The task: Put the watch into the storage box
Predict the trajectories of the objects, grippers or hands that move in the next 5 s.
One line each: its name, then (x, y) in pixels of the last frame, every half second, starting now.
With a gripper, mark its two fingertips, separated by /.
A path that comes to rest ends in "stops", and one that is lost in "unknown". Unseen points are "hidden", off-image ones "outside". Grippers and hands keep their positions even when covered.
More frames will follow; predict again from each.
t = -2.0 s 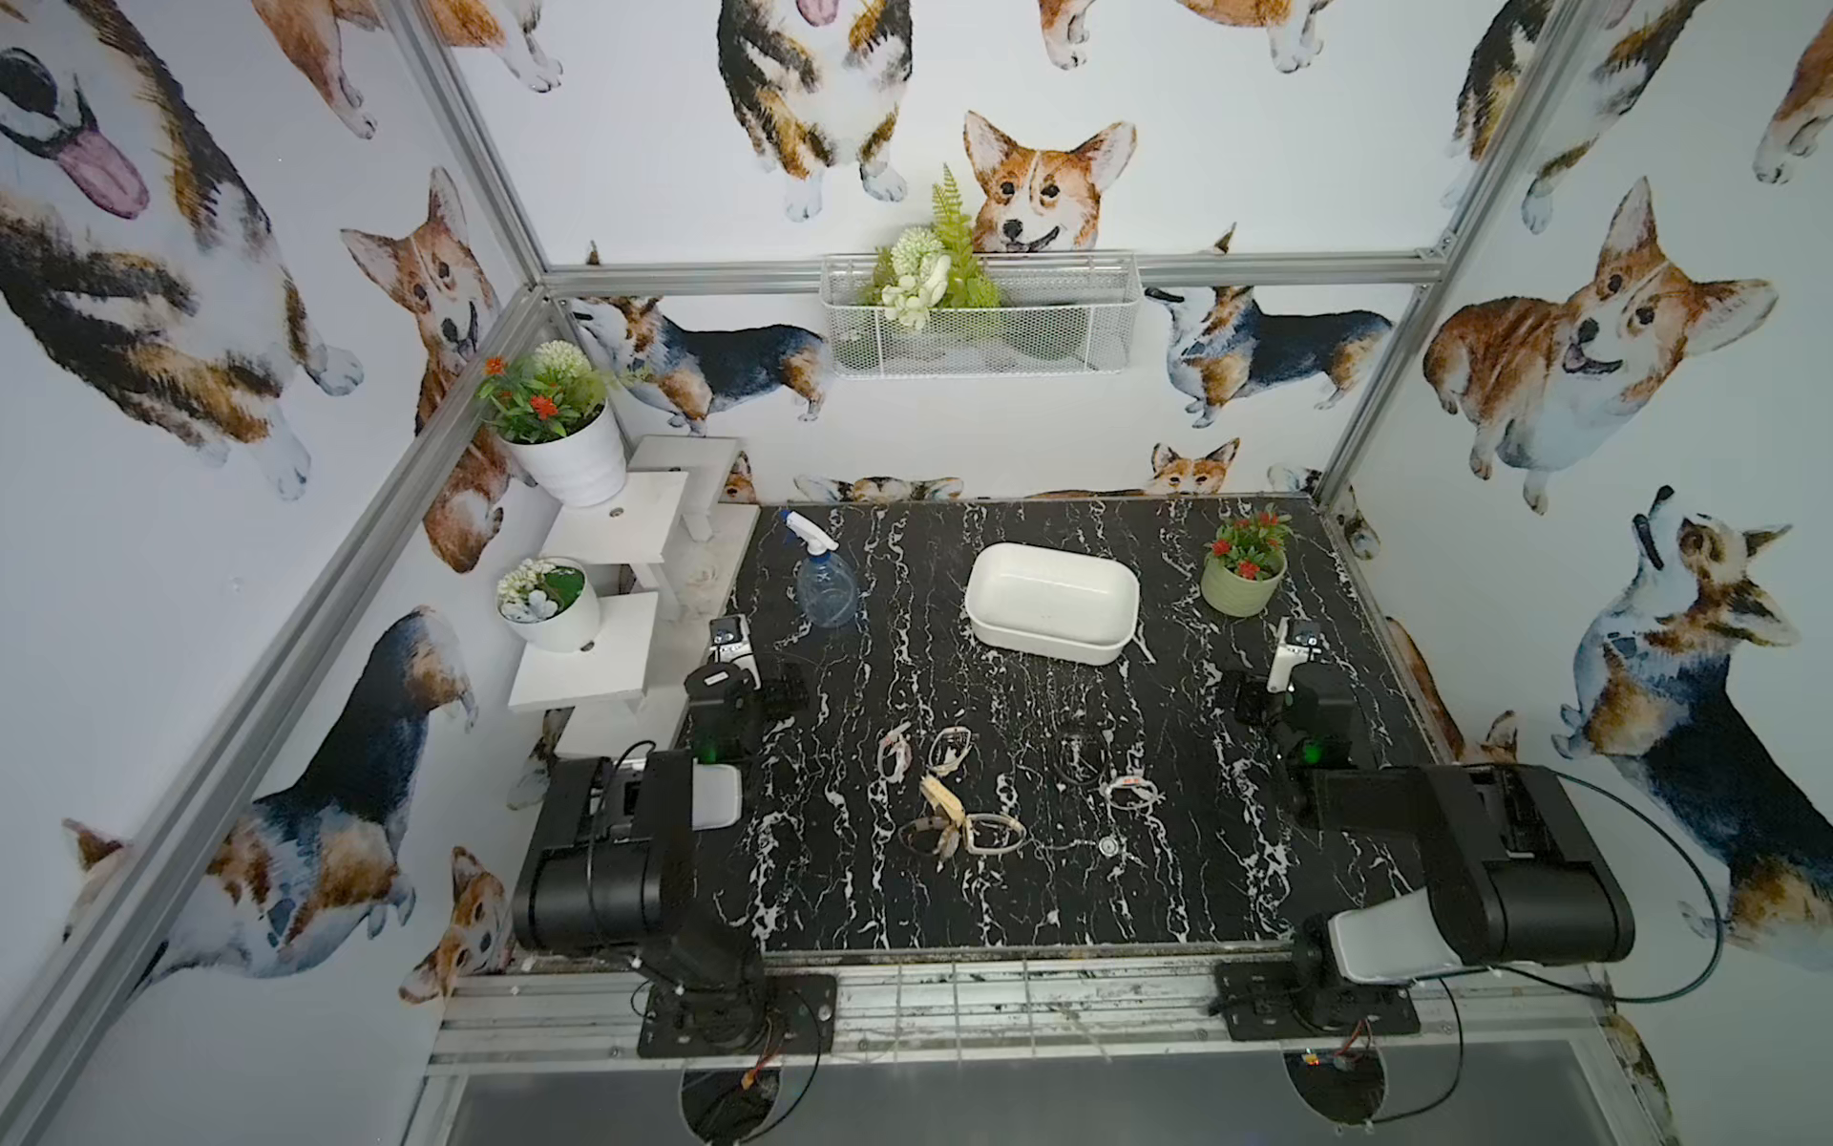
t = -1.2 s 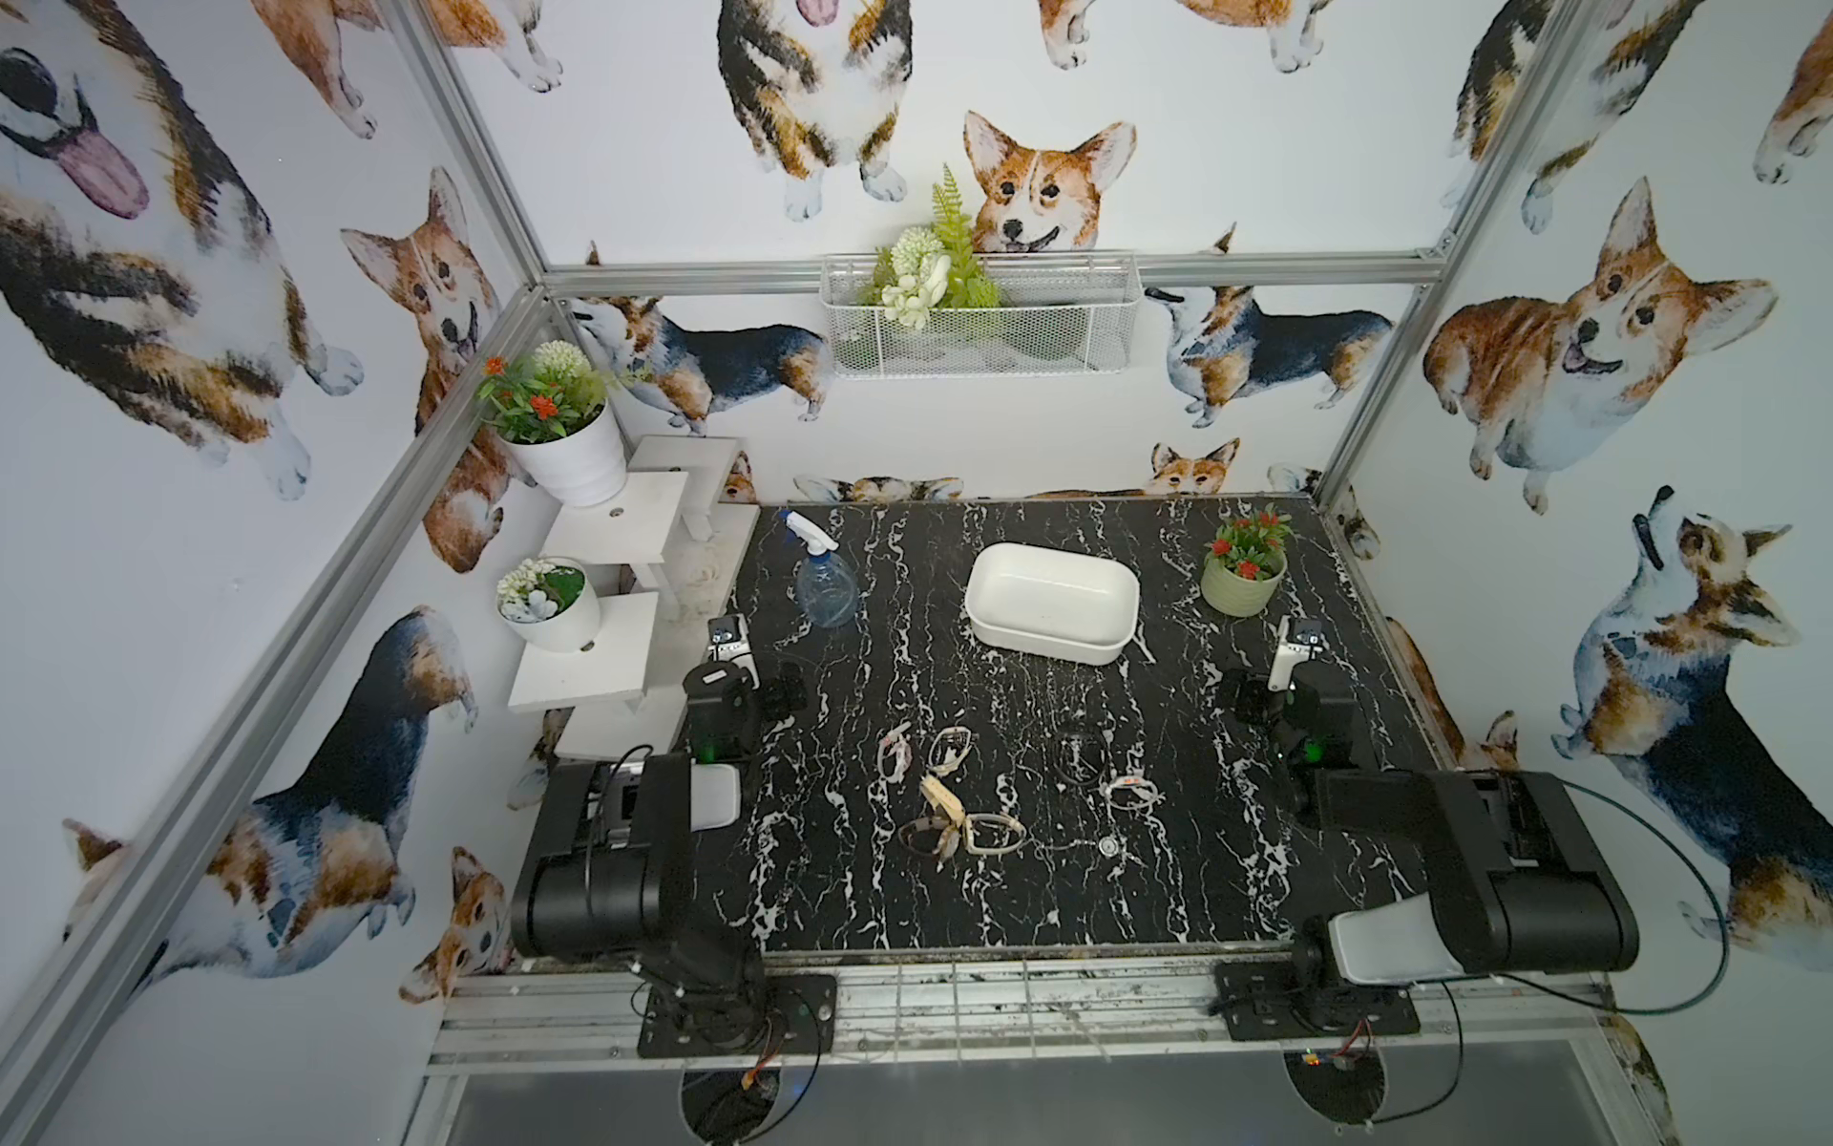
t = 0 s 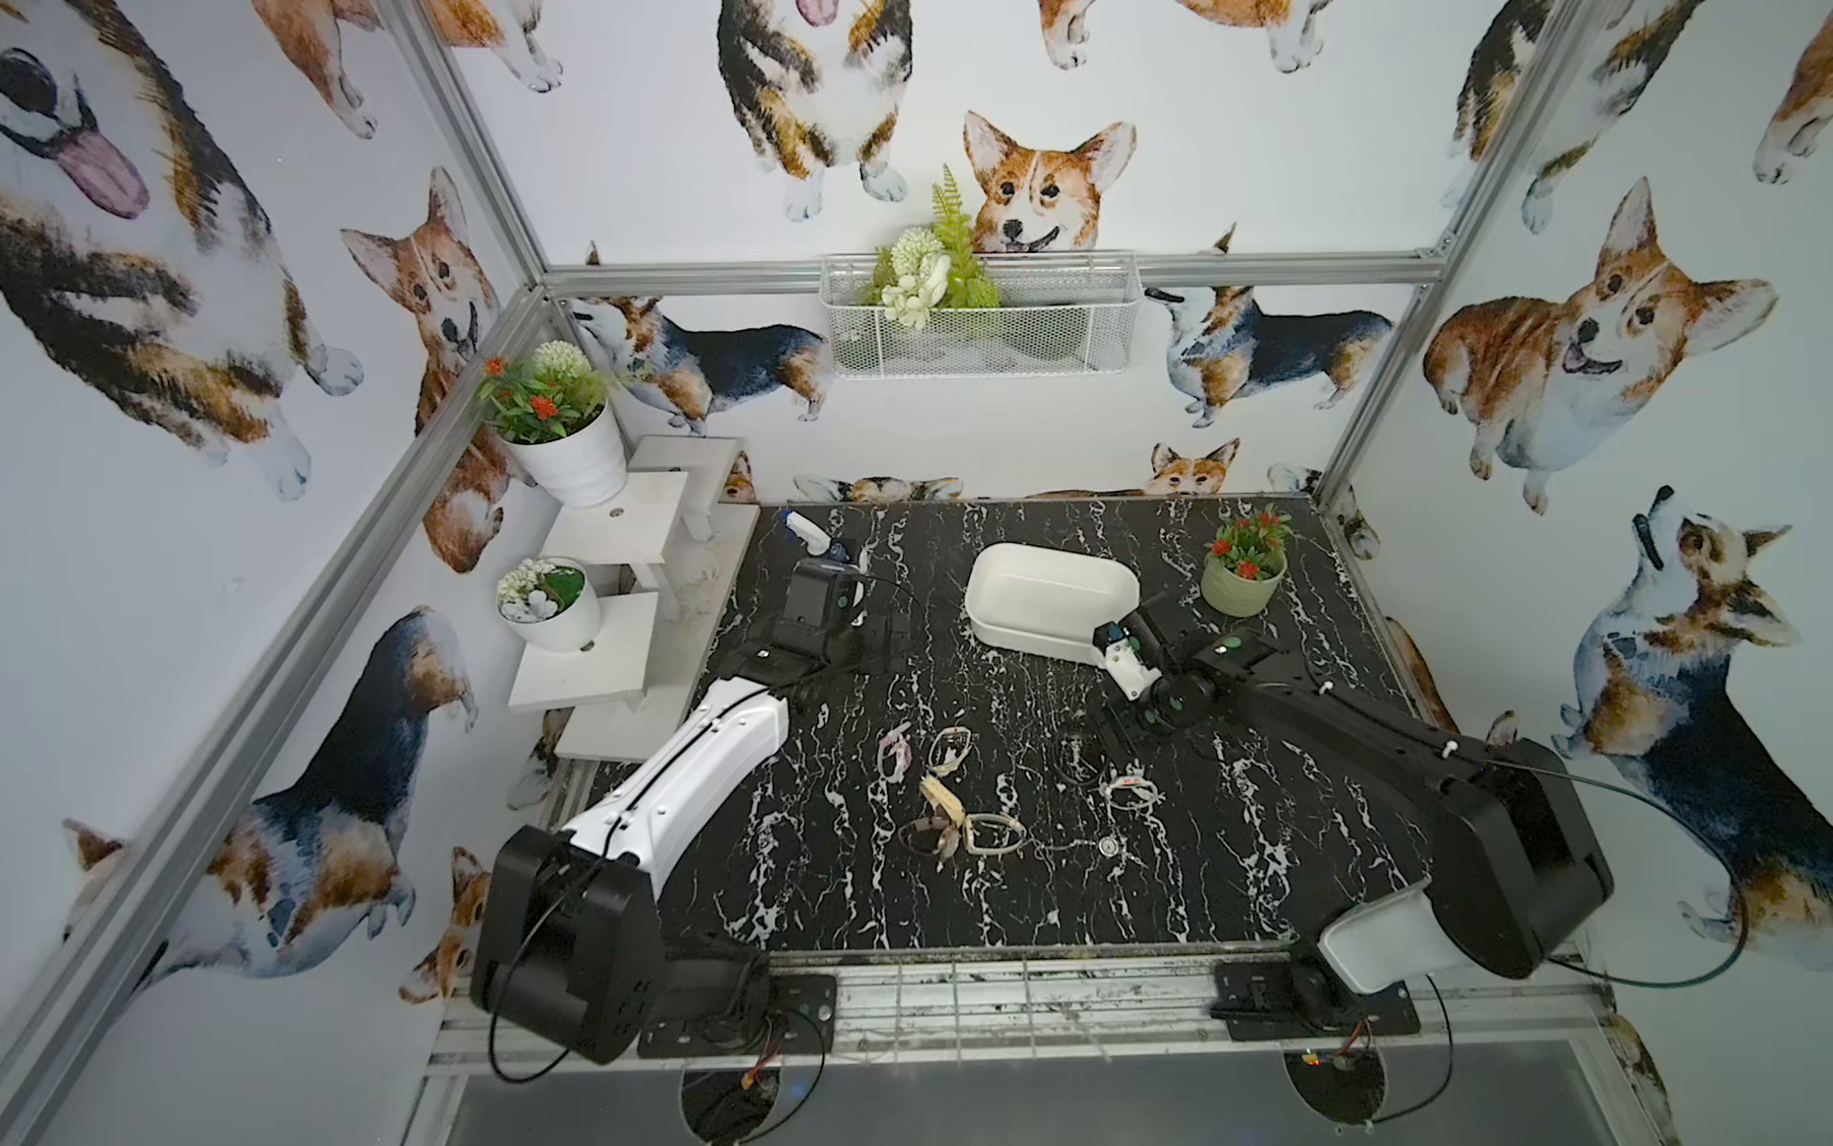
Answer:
black watch: (1083, 748) (1083, 748) (1083, 748) (1071, 635) (1064, 578) (1072, 580) (1077, 596) stops
right gripper: (1105, 728)/(1131, 705) (1095, 732)/(1114, 715) (1085, 736)/(1098, 726) (1078, 635)/(1087, 627) (1075, 583)/(1083, 576) (1080, 585)/(1089, 579) (1081, 600)/(1093, 592) (1075, 604)/(1100, 589) (1063, 599)/(1088, 582) (998, 713)/(1010, 687) (958, 740)/(968, 717)

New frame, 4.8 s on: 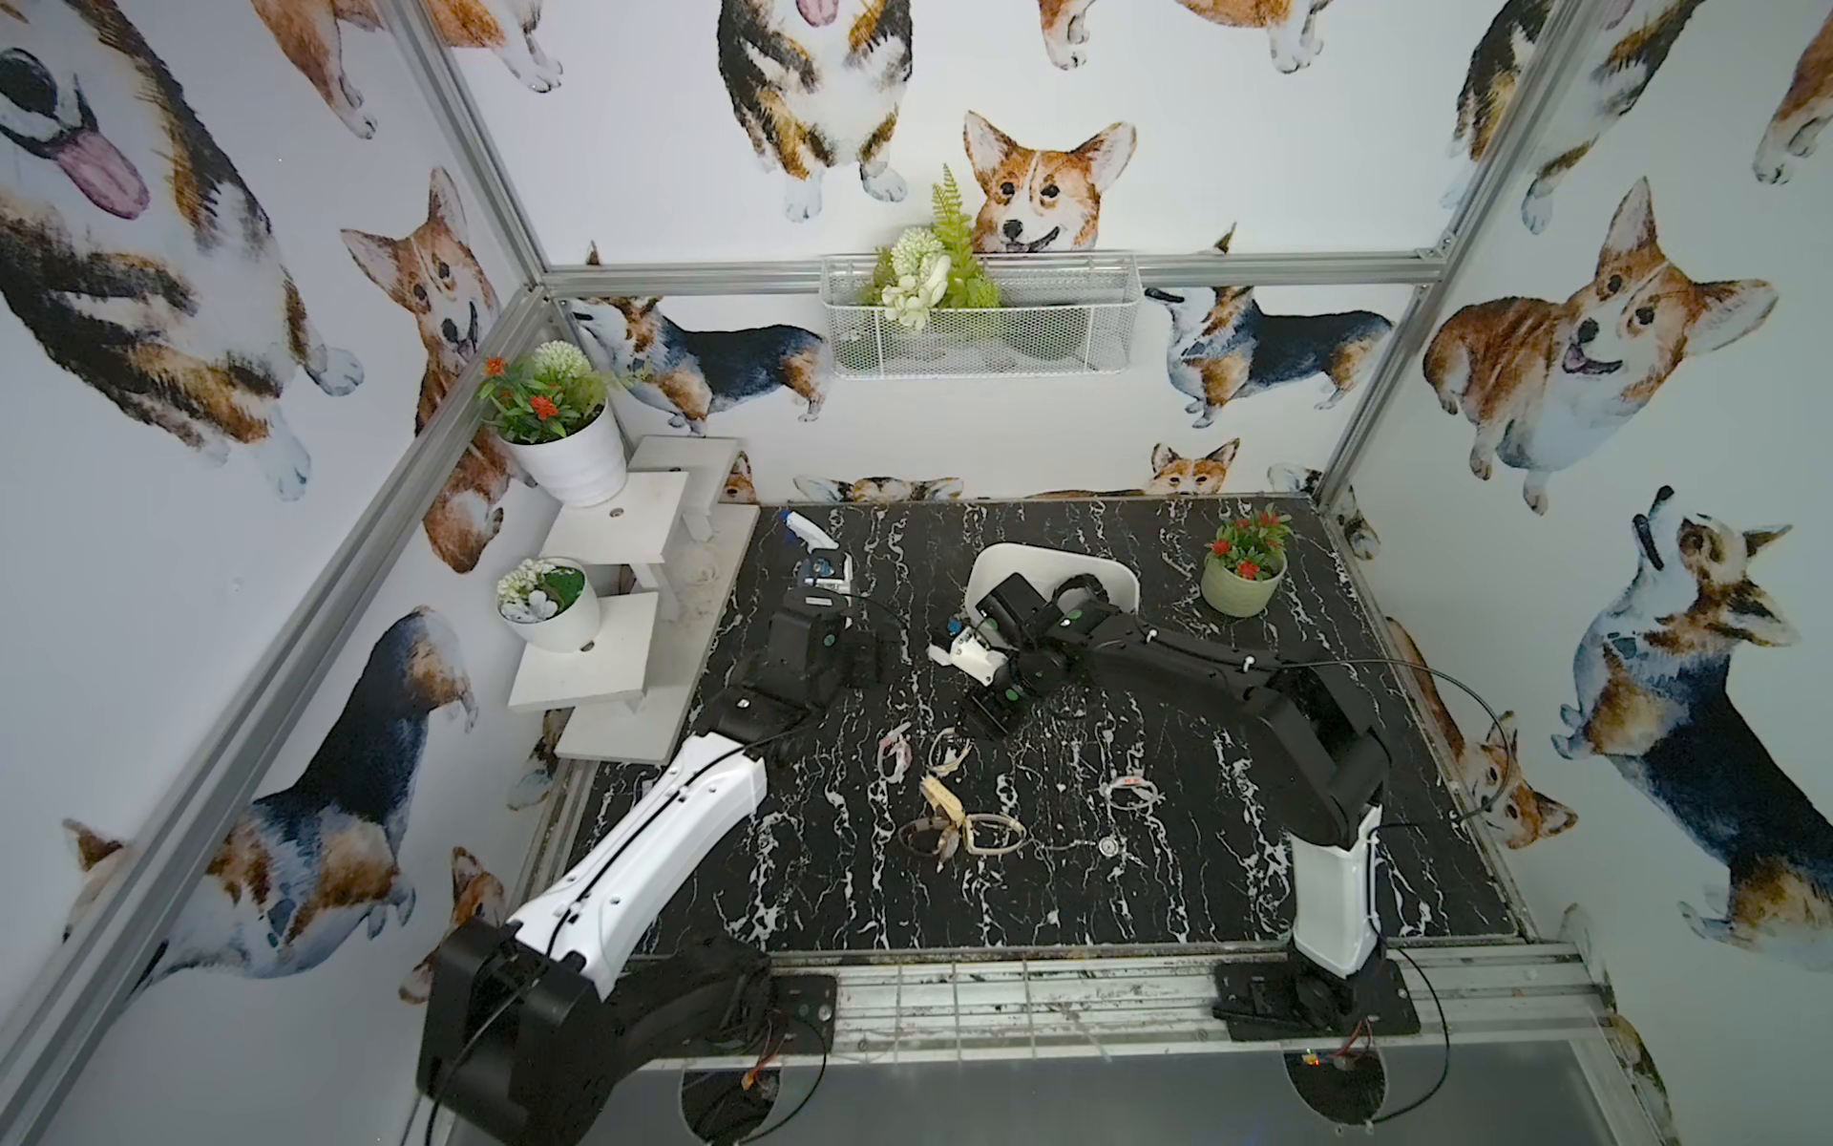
beige watch: (948, 748) (948, 748) (936, 748) (977, 612) (1004, 581) (1019, 587) stops
left gripper: (859, 647)/(885, 650) (848, 639)/(874, 642) (848, 639)/(874, 642) (857, 648)/(883, 651) (859, 648)/(885, 651) (859, 647)/(885, 650) (859, 646)/(885, 649) (846, 644)/(872, 647) (824, 643)/(850, 646) (802, 642)/(828, 645) (792, 642)/(818, 645)
right gripper: (962, 739)/(974, 713) (951, 742)/(959, 722) (951, 736)/(957, 728) (989, 617)/(995, 608) (1014, 593)/(1022, 584) (1026, 602)/(1034, 593) (1026, 609)/(1042, 597) (1001, 638)/(1018, 622) (960, 685)/(972, 665) (919, 732)/(926, 708) (899, 755)/(905, 731)

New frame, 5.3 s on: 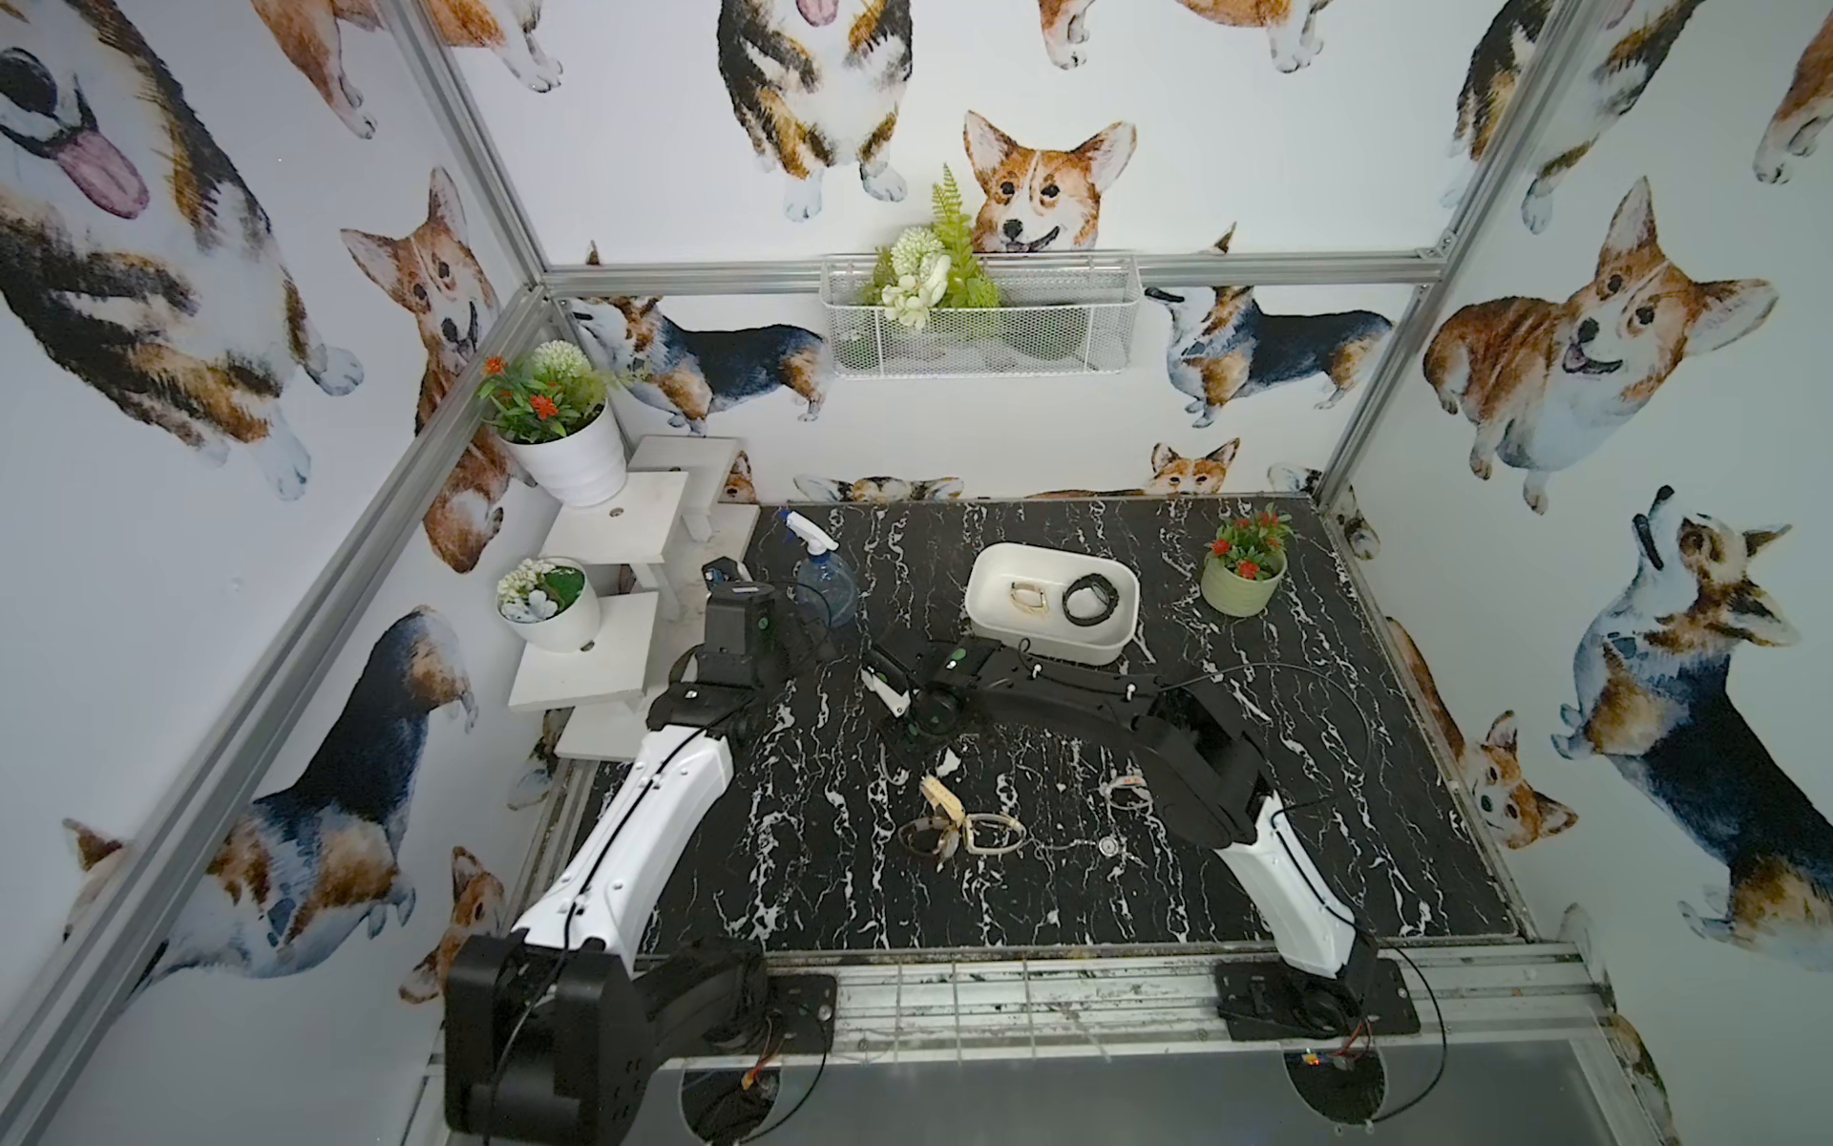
pale pink watch: (894, 753) (907, 747) (974, 668) (1034, 613) (1068, 602) (1088, 597) (1088, 599) hidden (1088, 599) stops
left gripper: (791, 642)/(816, 645) (794, 642)/(820, 645) (824, 638)/(849, 641) (852, 639)/(878, 642) (869, 644)/(895, 647) (878, 647)/(904, 650) (872, 647)/(898, 650) (847, 643)/(872, 646) (819, 636)/(845, 639) stops
right gripper: (897, 759)/(902, 736) (908, 743)/(913, 735) (977, 673)/(985, 664) (1037, 622)/(1045, 614) (1065, 607)/(1074, 601) (1081, 596)/(1095, 588) (1066, 604)/(1089, 590) (1010, 688)/(1019, 662) (955, 804)/(955, 778) (939, 809)/(937, 786) (947, 786)/(948, 775)

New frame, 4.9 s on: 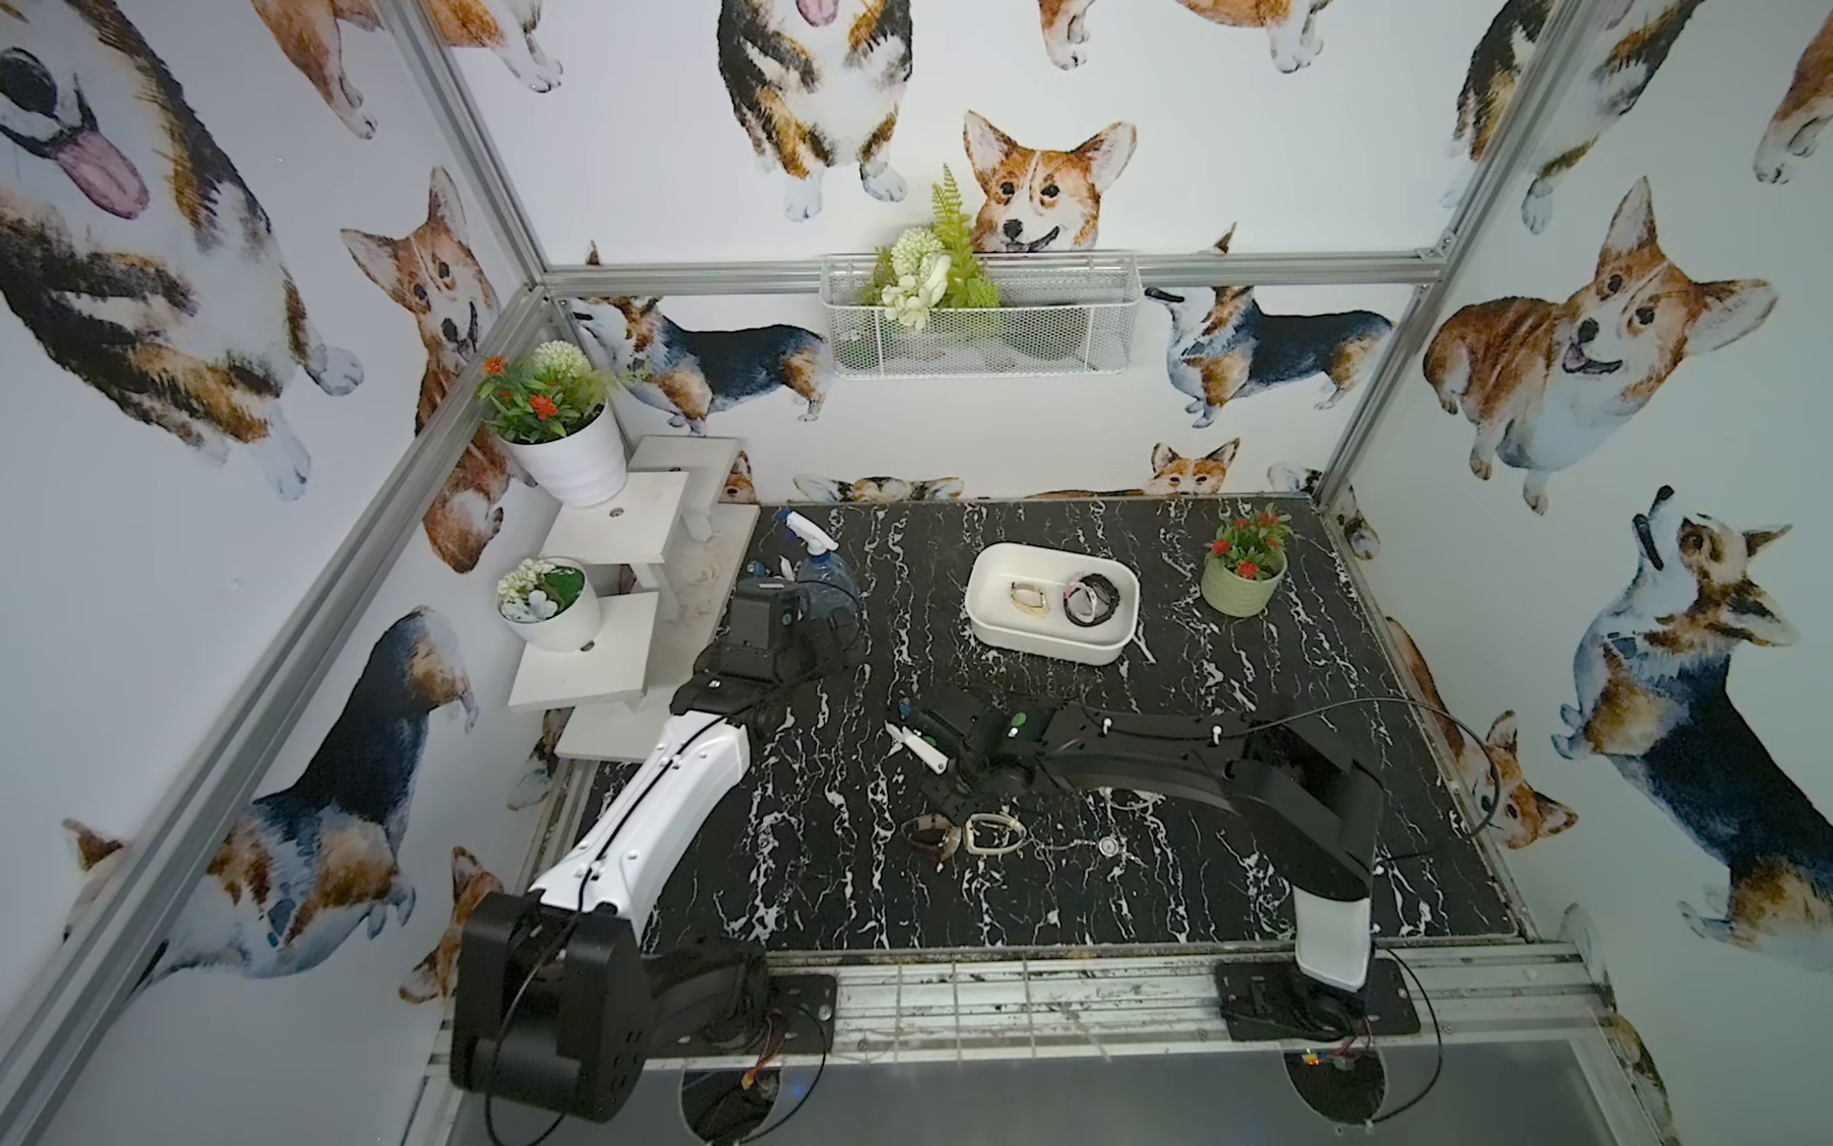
left gripper: (819, 636)/(845, 639) (827, 636)/(853, 639) (845, 638)/(871, 640) (860, 642)/(885, 645) (862, 642)/(888, 645) (862, 642)/(888, 645) (860, 641)/(886, 644) (842, 639)/(868, 642) stops
right gripper: (939, 802)/(939, 791) (978, 722)/(982, 713) (1015, 636)/(1022, 627) (1025, 591)/(1034, 583) (1022, 598)/(1032, 589) (1017, 596)/(1036, 582) (1014, 592)/(1033, 577) (1011, 670)/(1022, 647) (1074, 757)/(1092, 734) (1119, 796)/(1140, 773) (1124, 797)/(1147, 774)

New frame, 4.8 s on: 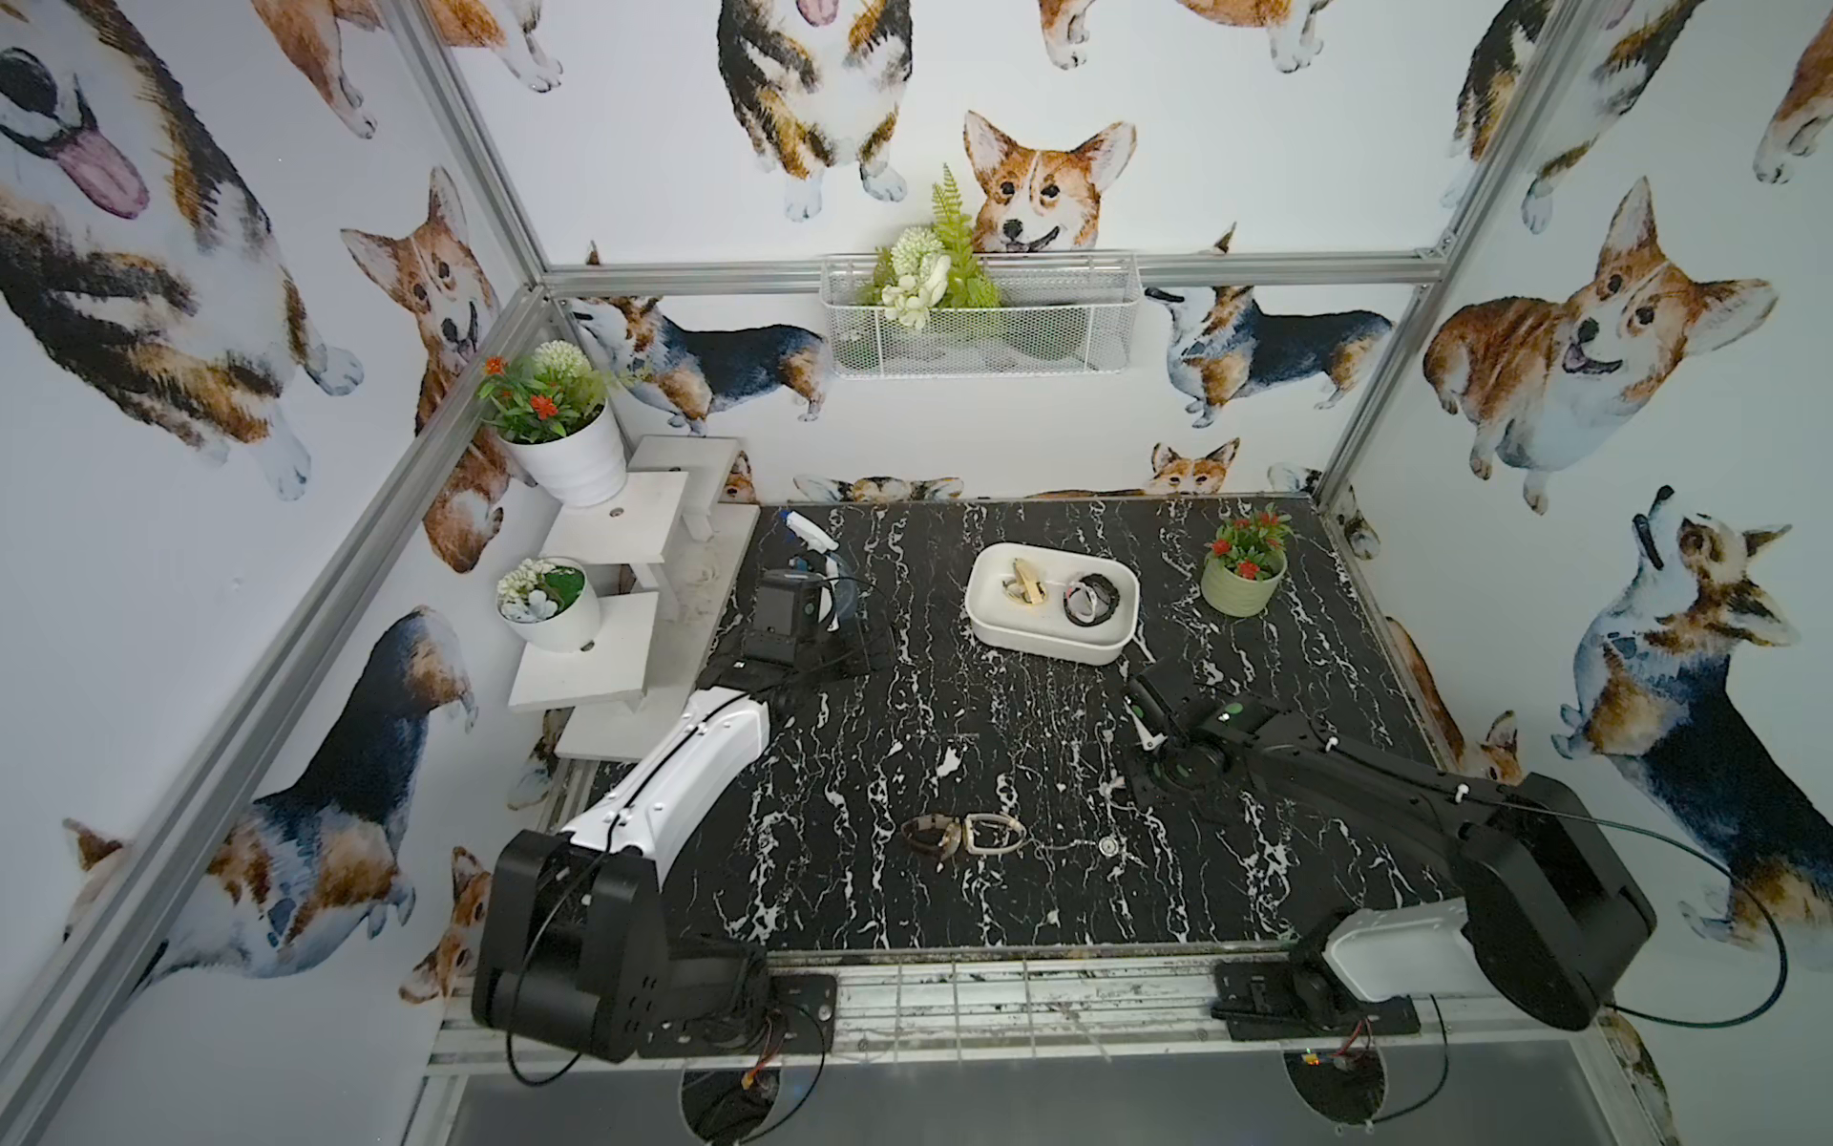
right gripper: (1128, 799)/(1151, 776) (1116, 791)/(1139, 770) (1104, 784)/(1127, 764) (1103, 786)/(1124, 766) (1101, 784)/(1118, 766) (1098, 779)/(1109, 767) (1069, 699)/(1077, 690) (1022, 593)/(1031, 584) (996, 598)/(1004, 590) stops

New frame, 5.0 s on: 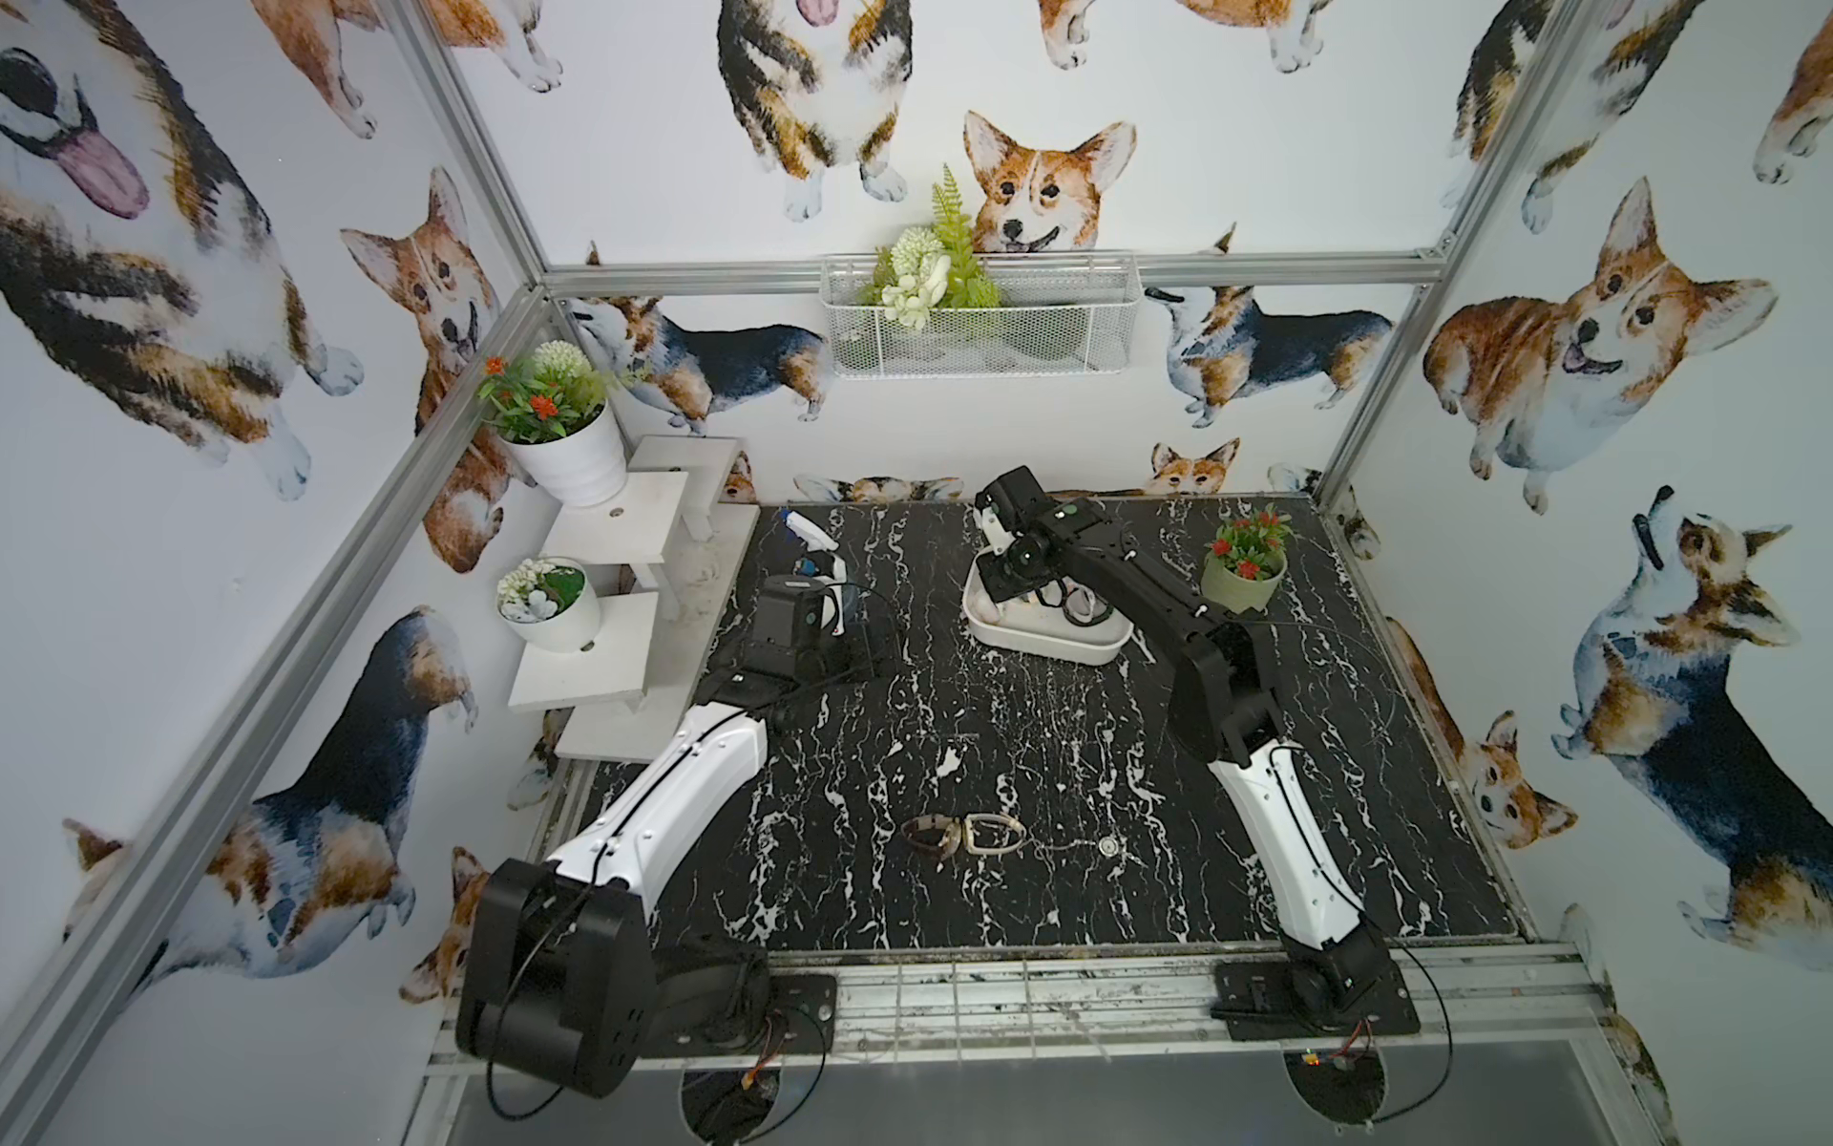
dark brown watch: (934, 834) (934, 834) (934, 834) hidden hidden hidden hidden (1040, 619) stops
right gripper: (988, 599)/(1005, 582) (1007, 639)/(1020, 617) (979, 785)/(982, 760) (944, 852)/(944, 824) (934, 848)/(934, 831) (934, 846)/(934, 833) (995, 723)/(999, 714) (1031, 637)/(1039, 628) (1034, 630)/(1042, 622) (1032, 630)/(1048, 618) (1043, 626)/(1063, 610)

